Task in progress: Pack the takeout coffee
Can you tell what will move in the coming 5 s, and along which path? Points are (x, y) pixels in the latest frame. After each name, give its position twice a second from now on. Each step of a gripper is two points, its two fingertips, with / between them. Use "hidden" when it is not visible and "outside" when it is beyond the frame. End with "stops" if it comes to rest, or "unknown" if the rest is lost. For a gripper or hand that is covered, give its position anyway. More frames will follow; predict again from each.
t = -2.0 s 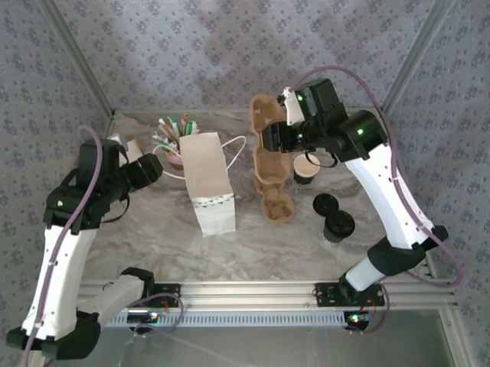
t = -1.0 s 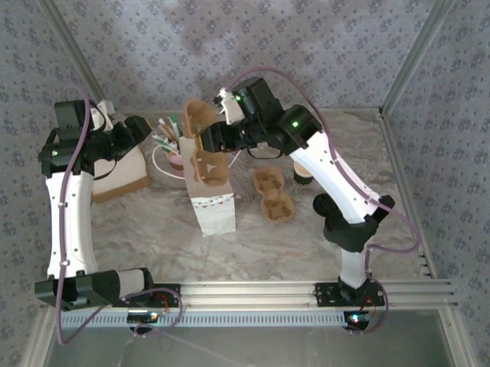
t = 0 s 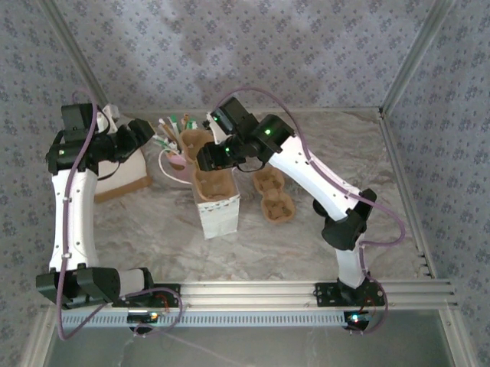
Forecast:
brown pulp cup carrier: (208, 166) (213, 173) (215, 178) (216, 183) (217, 188) (217, 193) (218, 197) (219, 201) (220, 205) (220, 211) (222, 214)
white paper bag: (211, 187) (214, 192) (216, 196) (217, 198) (218, 201) (219, 203) (220, 204) stops
robot's left gripper: (138, 145)/(152, 132) (141, 156)/(154, 144) (146, 171)/(159, 160) (149, 176)/(161, 165) (151, 179)/(163, 168) (151, 180)/(163, 169) stops
robot's right gripper: (202, 165)/(212, 163) (208, 172)/(218, 170) (209, 181)/(220, 178) (208, 185)/(219, 182) (211, 189)/(222, 185) (213, 194)/(223, 189) (214, 199)/(224, 194) (217, 205)/(226, 200) (218, 211)/(227, 206) stops

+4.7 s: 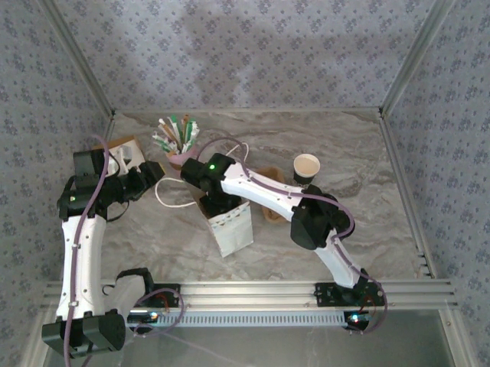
white paper bag: (220, 206) (223, 206) (225, 205) (225, 204) (226, 203) (226, 203) (226, 202) (221, 198) (217, 195) stops
robot's left gripper: (153, 182)/(164, 171) (152, 182)/(164, 171) (144, 187)/(158, 175) (143, 203)/(156, 191) (154, 224)/(164, 213) (184, 222)/(194, 214) (187, 209)/(196, 201) (177, 198)/(185, 189) (169, 191)/(177, 181) (157, 201)/(173, 185) (156, 211)/(173, 195)
robot's right gripper: (219, 215)/(229, 209) (215, 213)/(232, 204) (210, 203)/(233, 191) (216, 187)/(244, 175) (257, 186)/(281, 176) (268, 225)/(286, 217) (257, 233)/(271, 226) (247, 227)/(261, 222) (255, 227)/(279, 219) (301, 207)/(332, 208) (331, 219)/(342, 221)

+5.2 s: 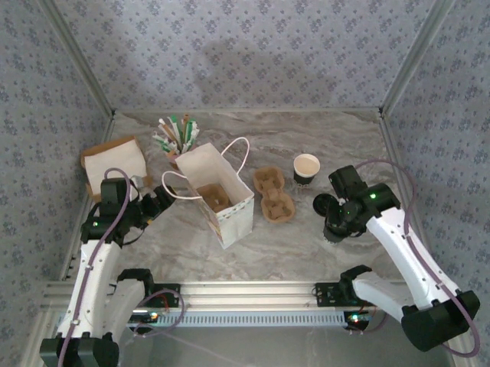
black lidded coffee cup: (338, 227) (338, 227) (338, 227) (339, 227) (339, 227) (339, 227) (339, 227) (339, 227) (339, 226) (340, 223) (334, 215)
robot's left gripper: (156, 211)/(174, 195) (157, 211)/(174, 195) (157, 211)/(174, 196) (157, 210)/(174, 194) (156, 210)/(173, 194) (156, 210)/(173, 194) (156, 210)/(173, 194) (156, 210)/(173, 194) (156, 210)/(174, 194) (150, 209)/(169, 193) (141, 184)/(159, 167)
robot's right gripper: (334, 222)/(343, 224) (334, 223)/(343, 225) (333, 223)/(342, 226) (333, 222)/(342, 226) (331, 214)/(356, 224) (330, 214)/(358, 223) (329, 219)/(355, 229) (330, 219)/(354, 228) (331, 218)/(353, 227) (333, 217)/(353, 225) (333, 207)/(355, 214)

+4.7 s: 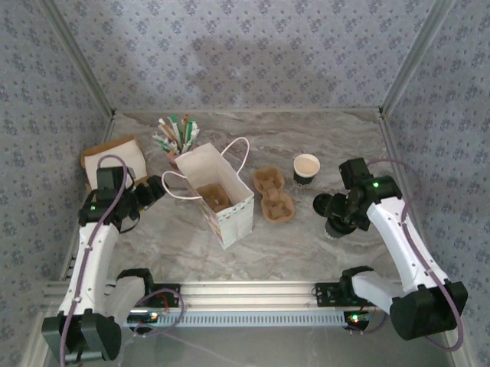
brown pulp cup carrier: (220, 208) (220, 208) (220, 208) (223, 210) (236, 219) stops
white paper bag: (217, 195) (217, 195) (217, 195) (222, 198) (237, 207) stops
black lidded coffee cup: (340, 222) (330, 210) (320, 198) (310, 197) (303, 200) (286, 200) (253, 193) (247, 194) (241, 197) (237, 200) (237, 210)
robot's left gripper: (146, 203)/(164, 187) (140, 172)/(157, 155) (162, 157)/(179, 145) (178, 166)/(195, 156) (195, 171)/(213, 164) (202, 169)/(222, 161) (187, 157)/(211, 147) (154, 166)/(174, 151) (160, 186)/(177, 173) (162, 190)/(179, 178) (163, 189)/(179, 177)
robot's right gripper: (333, 215)/(354, 223) (333, 198)/(355, 204) (323, 191)/(344, 194) (311, 196)/(331, 196) (309, 200)/(328, 198) (295, 201)/(312, 196) (258, 195)/(277, 187) (242, 196)/(262, 186) (225, 198)/(244, 185) (227, 202)/(245, 190) (230, 212)/(247, 199)

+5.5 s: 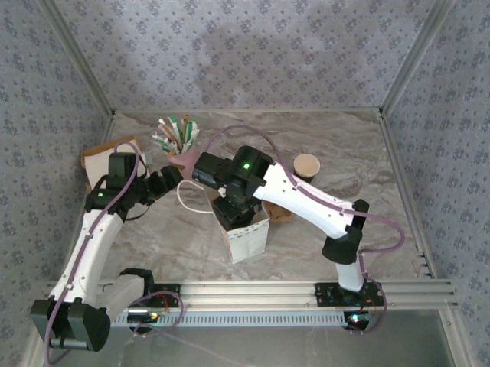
brown pulp cup carrier: (235, 220) (235, 220) (238, 220) (241, 221) (241, 221) (241, 221) (242, 221) (244, 222) stops
white paper bag: (235, 209) (236, 209) (240, 210) (244, 211) (244, 212) (244, 212) (246, 213) (248, 214) (251, 215) stops
black lidded coffee cup: (238, 216) (240, 216) (243, 216) (249, 216) (251, 221) (251, 222) (254, 224) (257, 226) stops
robot's left gripper: (164, 189)/(180, 177) (164, 188)/(180, 175) (164, 179)/(177, 170) (166, 182)/(178, 175) (168, 187)/(181, 177) (170, 189)/(183, 179) (171, 189)/(183, 179) (170, 190)/(184, 179) (168, 195)/(182, 183) (164, 210)/(179, 199) (175, 215)/(190, 206)
robot's right gripper: (230, 217)/(246, 203) (233, 217)/(250, 205) (235, 216)/(253, 204) (242, 216)/(259, 204) (243, 220)/(260, 209) (243, 223)/(260, 212) (248, 228)/(265, 217) stops

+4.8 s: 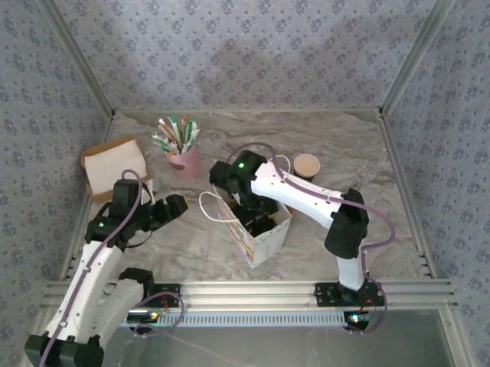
robot's left gripper: (171, 215)/(186, 205) (176, 215)/(191, 205) (178, 215)/(193, 206) (181, 217)/(196, 209) (183, 215)/(198, 206) (181, 215)/(200, 205) (179, 215)/(200, 204) (178, 215)/(199, 203) stops

